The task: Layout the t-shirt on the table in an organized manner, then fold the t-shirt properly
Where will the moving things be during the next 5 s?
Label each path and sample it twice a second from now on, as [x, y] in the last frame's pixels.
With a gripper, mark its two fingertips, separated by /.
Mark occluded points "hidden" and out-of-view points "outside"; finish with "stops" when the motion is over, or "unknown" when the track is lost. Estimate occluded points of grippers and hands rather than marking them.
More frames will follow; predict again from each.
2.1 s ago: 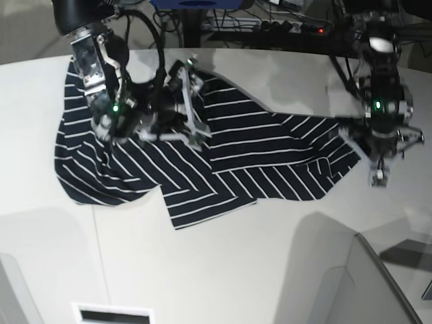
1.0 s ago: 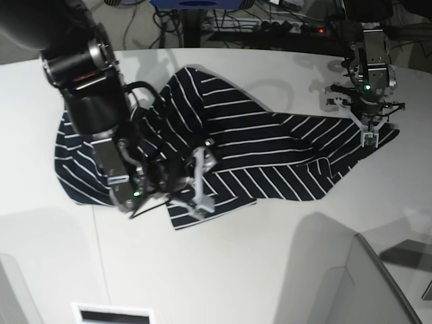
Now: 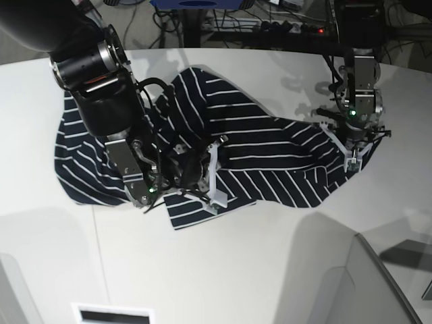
navy striped t-shirt: [192, 150] [192, 150] [192, 150] [192, 150] [193, 150] [194, 150] [196, 151] [196, 151] [196, 151] [199, 145] [203, 141]
robot's left gripper: [343, 143]/[342, 143] [344, 142]/[343, 142] [346, 139]/[346, 139] [345, 140]/[345, 140] [348, 157]/[347, 157] [321, 174]/[294, 158] [289, 174]/[261, 140] [255, 176]/[238, 134] [316, 186]/[294, 154] [320, 210]/[320, 210] [245, 193]/[245, 193]
robot's right gripper: [231, 156]/[225, 161] [231, 168]/[210, 182] [231, 155]/[209, 166] [228, 167]/[226, 168] [243, 158]/[242, 159] [241, 154]/[240, 155] [247, 141]/[246, 143] [240, 139]/[239, 141] [238, 141]/[237, 142] [266, 72]/[266, 74] [263, 46]/[256, 77]

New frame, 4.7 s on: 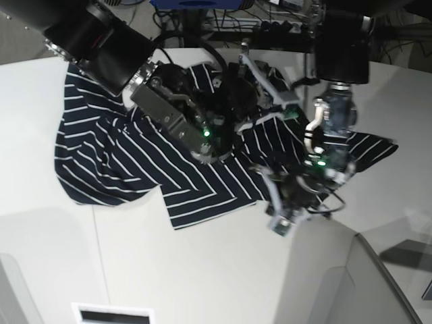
navy striped t-shirt: [200, 143] [205, 140] [207, 143] [213, 156] [212, 178] [210, 178] [210, 178] [210, 178] [210, 178] [210, 178] [212, 173]
robot's left gripper: [276, 210]/[276, 210] [246, 187]/[246, 187] [269, 163]/[269, 163] [282, 181]/[282, 181] [280, 220]/[280, 220] [316, 170]/[316, 170] [330, 105]/[316, 107] [332, 95]/[304, 103] [292, 104]/[265, 110] [277, 96]/[276, 97] [296, 91]/[296, 91]
robot's right gripper: [268, 62]/[268, 64] [235, 85]/[219, 119] [143, 133]/[142, 134] [166, 146]/[166, 146] [142, 178]/[142, 178] [89, 157]/[89, 157] [71, 121]/[59, 125] [76, 113]/[51, 121] [76, 112]/[51, 119] [60, 118]/[38, 117] [58, 121]/[42, 113]

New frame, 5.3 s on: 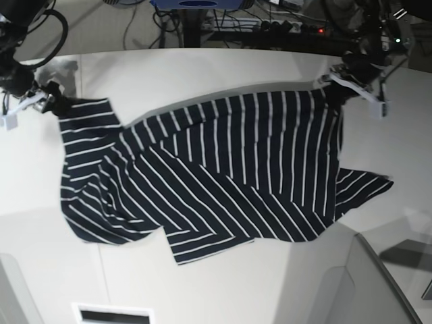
navy striped t-shirt: [213, 171] [216, 173] [217, 172] [215, 166] [213, 164] [210, 184] [215, 201] [206, 237] [194, 278] [169, 307] [193, 207]
robot's left gripper: [330, 102]/[329, 102] [352, 110]/[351, 110] [351, 110]/[351, 110] [352, 111]/[351, 111] [354, 99]/[353, 99] [362, 154]/[361, 154] [352, 234]/[350, 234] [358, 285]/[357, 285] outside outside [360, 181]/[359, 180]
robot's right gripper: [67, 116]/[53, 108] [76, 110]/[60, 99] [105, 110]/[91, 102] [66, 116]/[65, 116] [58, 102]/[56, 103] [33, 160]/[32, 161] [33, 227]/[32, 227] [25, 288]/[24, 289] outside outside [68, 156]/[66, 157]

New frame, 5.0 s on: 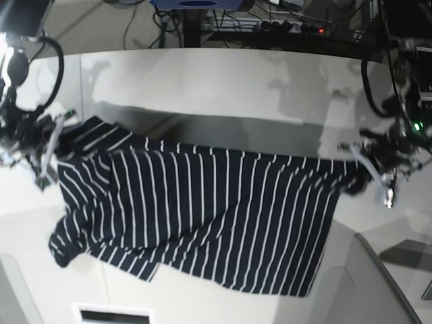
navy striped t-shirt: [193, 207] [196, 180] [198, 170] [198, 169] [198, 169] [194, 167] [192, 164] [191, 161] [190, 157] [187, 153] [187, 150]
robot's left gripper: [360, 181]/[359, 180] [346, 114]/[345, 114] [345, 97]/[344, 97] [378, 90]/[344, 85] [335, 136]/[334, 135] [324, 123]/[324, 123] [326, 119]/[326, 119] [328, 114]/[328, 114] [331, 112]/[331, 112] [337, 150]/[337, 150] [326, 119]/[326, 119]
robot's right gripper: [68, 156]/[66, 157] [72, 99]/[70, 100] [79, 74]/[78, 74] [74, 75]/[42, 84] [71, 127]/[68, 127] [71, 116]/[71, 116] [77, 85]/[77, 85] [62, 162]/[62, 162] [53, 144]/[52, 144] [40, 120]/[39, 120] [46, 111]/[45, 111]

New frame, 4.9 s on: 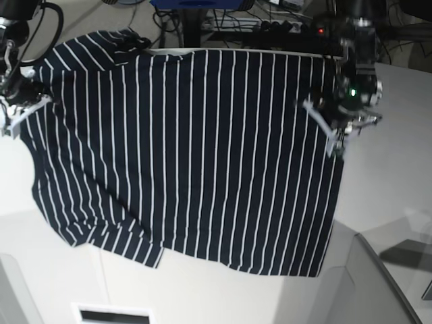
robot's left gripper: [322, 131]/[322, 131] [339, 103]/[339, 103] [340, 100]/[340, 100] [378, 98]/[378, 98] [384, 87]/[381, 87] [364, 111]/[364, 111] [321, 158]/[321, 158] [322, 137]/[322, 137] [325, 135]/[324, 135] [316, 121]/[315, 121] [313, 118]/[313, 118]
robot's right gripper: [44, 110]/[43, 110] [43, 115]/[43, 115] [43, 113]/[43, 113] [35, 92]/[21, 90] [26, 95]/[9, 89] [29, 134]/[29, 134] [62, 207]/[62, 207] [51, 190]/[50, 190] [43, 200]/[42, 199] [45, 145]/[45, 145] [60, 119]/[59, 119]

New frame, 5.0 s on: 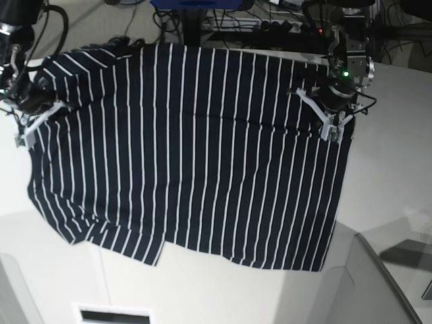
navy striped t-shirt: [189, 150] [185, 166] [183, 178] [185, 178] [185, 178] [185, 178] [185, 177] [185, 176] [185, 175] [187, 165] [189, 155]
robot's left gripper: [313, 118]/[313, 118] [316, 144]/[316, 144] [316, 163]/[316, 163] [378, 138]/[364, 139] [387, 112]/[372, 115] [386, 109]/[371, 112] [382, 99]/[367, 102] [365, 84]/[332, 90] [355, 107]/[333, 117] [342, 111]/[341, 111] [355, 84]/[354, 84]
robot's right gripper: [60, 119]/[59, 119] [69, 157]/[69, 157] [59, 174]/[59, 174] [64, 105]/[37, 102] [78, 82]/[54, 77] [92, 80]/[68, 77] [102, 78]/[96, 78] [98, 73]/[98, 73] [90, 70]/[89, 70] [88, 70]/[88, 70] [65, 59]/[64, 59]

